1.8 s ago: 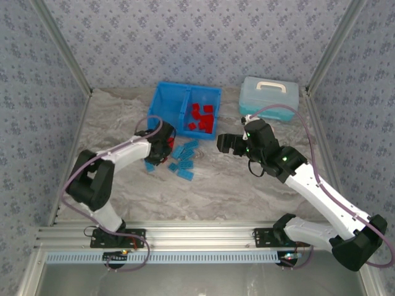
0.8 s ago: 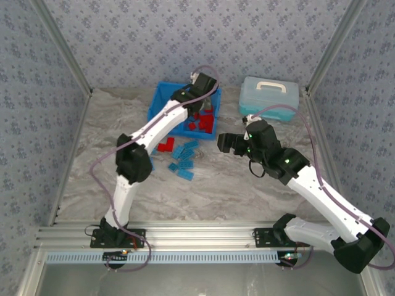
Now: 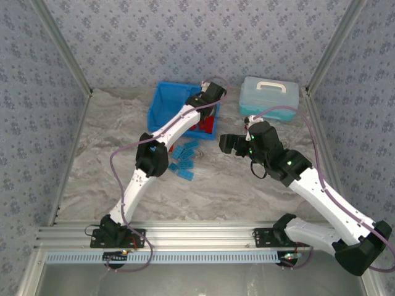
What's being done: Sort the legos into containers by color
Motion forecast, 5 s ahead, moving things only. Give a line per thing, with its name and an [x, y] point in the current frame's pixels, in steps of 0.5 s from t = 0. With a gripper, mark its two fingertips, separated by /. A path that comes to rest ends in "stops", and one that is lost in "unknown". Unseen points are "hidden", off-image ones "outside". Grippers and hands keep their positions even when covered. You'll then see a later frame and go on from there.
robot's left gripper: [197, 104]/[207, 106] [185, 95]/[199, 95] [156, 126]/[168, 123] [160, 139]/[171, 138] [166, 139]/[175, 139] [168, 142]/[176, 142] [168, 144]/[175, 144] [165, 127]/[172, 127] [188, 103]/[194, 103] [198, 101]/[204, 102] [196, 110]/[204, 112]

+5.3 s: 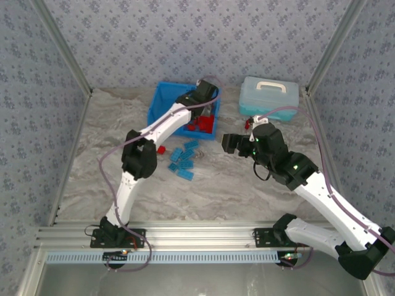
small red lego brick: [160, 150] [160, 150] [160, 150] [160, 150] hidden hidden hidden hidden hidden hidden [199, 128]
robot's left gripper: [195, 105]/[206, 107] [169, 113]/[180, 114] [156, 143]/[166, 144] [157, 146]/[168, 147] [158, 145]/[167, 147] [158, 150]/[165, 151] [165, 128]/[172, 128] [191, 102]/[197, 102] [196, 110]/[202, 111] [192, 116]/[200, 118] [187, 109]/[199, 112]
robot's right gripper: [226, 137]/[250, 138] [226, 137]/[249, 138] [201, 150]/[222, 145] [200, 149]/[221, 143] [201, 148]/[222, 142] [201, 147]/[223, 142] [202, 146]/[224, 141] [205, 144]/[227, 139] [208, 144]/[231, 140] stops

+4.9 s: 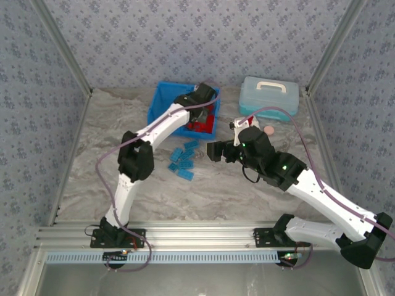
blue lego brick: [185, 175] [185, 175] [185, 175] hidden hidden hidden hidden hidden hidden [164, 123] [164, 123]
robot's left gripper: [190, 112]/[201, 115] [157, 110]/[175, 114] [124, 146]/[148, 150] [136, 156]/[156, 160] [138, 156]/[157, 161] [130, 152]/[151, 158] [123, 151]/[145, 158] [123, 151]/[145, 158] [123, 151]/[146, 158] [121, 152]/[144, 156] [129, 146]/[151, 146]
robot's right gripper: [210, 145]/[233, 140] [203, 152]/[225, 142] [182, 175]/[195, 161] [181, 180]/[191, 169] [183, 180]/[189, 173] [175, 167]/[180, 162] [157, 103]/[163, 101] [157, 109]/[163, 108] [157, 116]/[166, 115] [151, 100]/[161, 98] [186, 133]/[201, 123]

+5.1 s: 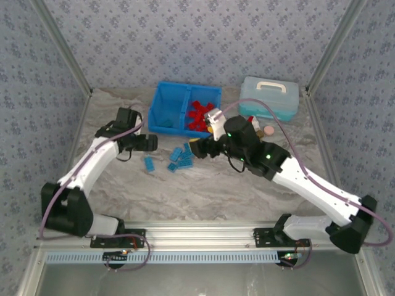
blue lego brick: hidden [148, 145] hidden hidden hidden hidden hidden [175, 107] stops
robot's left gripper: [131, 144]/[152, 144] [138, 142]/[155, 143] [145, 147]/[152, 147] [144, 122]/[151, 121] [157, 105]/[164, 105] [163, 112]/[172, 113] [159, 109]/[169, 109] [139, 147]/[151, 143] [140, 167]/[153, 162] [146, 165]/[152, 162] [145, 148]/[151, 146]
robot's right gripper: [191, 141]/[208, 130] [199, 145]/[219, 132] [201, 145]/[222, 134] [202, 144]/[223, 133] [203, 144]/[225, 133] [207, 144]/[229, 134] [207, 145]/[229, 135] [205, 142]/[228, 133] stops

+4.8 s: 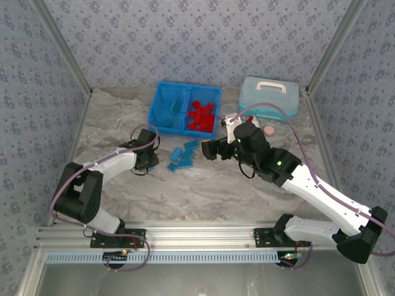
blue lego brick: [149, 164] hidden hidden hidden hidden [165, 112] [165, 112] [165, 112] hidden hidden hidden
robot's left gripper: [145, 163]/[151, 161] [144, 122]/[150, 120] [158, 97]/[163, 97] [162, 103]/[170, 104] [158, 98]/[169, 98] [162, 151]/[173, 154] [166, 164]/[178, 168] [170, 168]/[176, 171] [165, 140]/[171, 143] [161, 107]/[167, 108] [164, 114]/[171, 115]
robot's right gripper: [205, 142]/[227, 134] [205, 142]/[227, 134] [206, 141]/[229, 133] [210, 138]/[233, 131] [211, 138]/[234, 131] [211, 137]/[233, 131] [208, 138]/[231, 132] [208, 138]/[231, 132] [208, 138]/[231, 132] [209, 138]/[232, 132] [213, 137]/[236, 131]

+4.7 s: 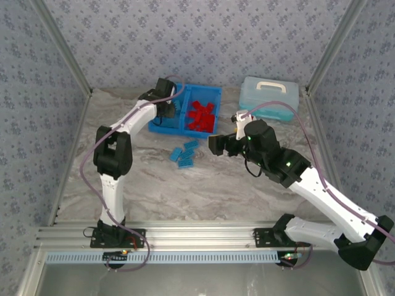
blue lego brick: [176, 154] [176, 154] [176, 154] [176, 154] [176, 154] hidden hidden hidden hidden [172, 117] hidden
blue lego brick: [186, 154] [186, 154] [186, 154] [186, 154] [188, 154] [197, 154] stops
blue lego brick: [185, 163] [185, 163] [185, 163] [185, 163] [186, 164] [190, 166] [193, 168] stops
robot's left gripper: [163, 111]/[169, 112] [164, 115]/[174, 116] [161, 112]/[172, 112] [165, 148]/[175, 150] [169, 153]/[179, 155] [171, 156]/[179, 158] [172, 154]/[178, 155] [155, 104]/[161, 104] [163, 104]/[169, 105] [166, 110]/[173, 110] [162, 100]/[175, 100]

